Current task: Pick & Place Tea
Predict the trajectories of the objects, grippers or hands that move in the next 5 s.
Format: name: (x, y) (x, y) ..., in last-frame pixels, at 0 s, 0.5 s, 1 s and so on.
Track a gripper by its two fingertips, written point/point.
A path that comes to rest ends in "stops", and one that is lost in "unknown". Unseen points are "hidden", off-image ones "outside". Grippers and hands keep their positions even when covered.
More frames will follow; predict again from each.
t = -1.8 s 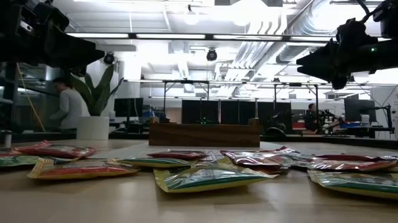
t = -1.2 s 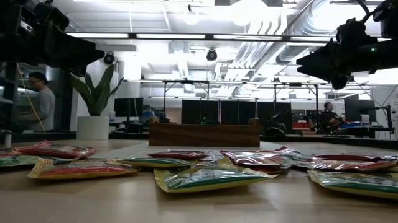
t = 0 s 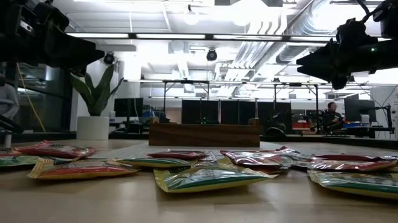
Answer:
red tea packet: (55, 150) (55, 150) (55, 150) (55, 150) (55, 150) (55, 150) (55, 150) (55, 150) (60, 146) (68, 147) (72, 151)
robot's left gripper: (102, 52)/(93, 44) (101, 48)/(92, 40) (105, 40)/(99, 29) (103, 19)/(98, 5) (96, 14)/(90, 0) (75, 41)/(73, 22) (76, 86)/(86, 71) (30, 123)/(56, 94) (39, 141)/(75, 113) (40, 143)/(77, 115) (41, 135)/(77, 104)

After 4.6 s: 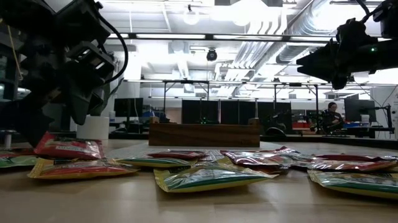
red tea packet: (70, 147) (72, 152) (73, 151) (75, 151) (77, 150) (80, 150) (82, 150) (100, 134) (118, 117) (151, 80) (152, 70)
robot's left gripper: (40, 143)/(77, 115) (47, 130)/(82, 99) (58, 140)/(92, 111) (55, 145)/(89, 116) (57, 142)/(76, 128) (60, 137)/(63, 136) (61, 133)/(61, 133) (83, 103)/(83, 103) (102, 83)/(102, 83) (134, 53)/(134, 53) (144, 47)/(144, 47)

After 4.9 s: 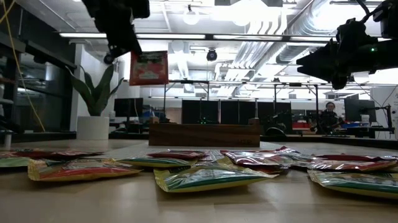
red tea packet: (149, 68) (161, 79) (172, 106) (182, 127) (182, 127) (182, 127) (182, 127) (182, 127) (182, 127) (182, 127) (183, 117)
robot's left gripper: (139, 46)/(139, 46) (158, 57)/(158, 57) (170, 65)/(170, 65) (172, 65)/(172, 65) (186, 87)/(187, 85) (179, 92)/(189, 91) (174, 103)/(186, 103) (176, 109)/(188, 112) (179, 110)/(185, 111) (182, 112)/(182, 112) (182, 98)/(182, 98)

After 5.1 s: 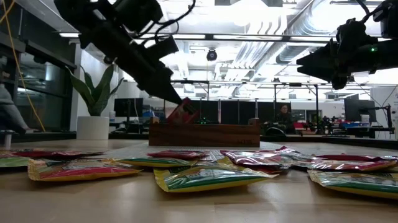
red tea packet: (183, 115) (178, 115) (173, 117) (171, 123) (171, 127) (170, 131) stops
robot's left gripper: (182, 95)/(182, 95) (170, 96)/(170, 96) (165, 99)/(165, 99) (162, 101)/(163, 101) (158, 85)/(159, 85) (136, 78)/(135, 70) (92, 89)/(78, 65) (66, 114)/(76, 93) (59, 137)/(86, 122) (66, 143)/(92, 128) (60, 155)/(84, 143)

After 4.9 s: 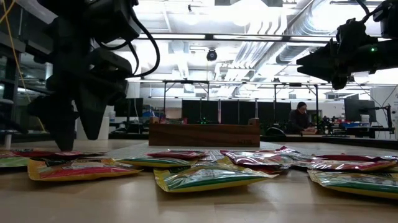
red tea packet: (58, 154) (58, 154) (58, 154) (58, 154) (58, 154) (59, 154) (61, 153) (63, 152) (85, 136) (118, 112) (157, 84)
robot's left gripper: (62, 150)/(86, 137) (68, 157)/(92, 147) (68, 160)/(92, 154) (62, 164)/(86, 160) (57, 166)/(80, 163) (59, 167)/(72, 166) (68, 167)/(69, 167) (73, 153)/(73, 153) (93, 117)/(93, 117) (124, 78)/(124, 78) (156, 60)/(156, 60)

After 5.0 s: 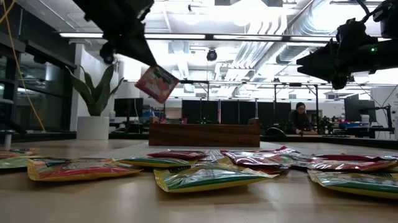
red tea packet: (157, 84) (164, 98) (170, 112) (173, 122) (173, 126) (173, 129) stops
robot's left gripper: (156, 60)/(156, 60) (177, 70)/(177, 70) (175, 92)/(175, 92) (165, 102)/(165, 102) (170, 107)/(170, 107) (169, 108)/(169, 108) (163, 106)/(170, 106) (165, 83)/(173, 75) (144, 92)/(157, 75) (143, 121)/(161, 102) (154, 136)/(178, 116)

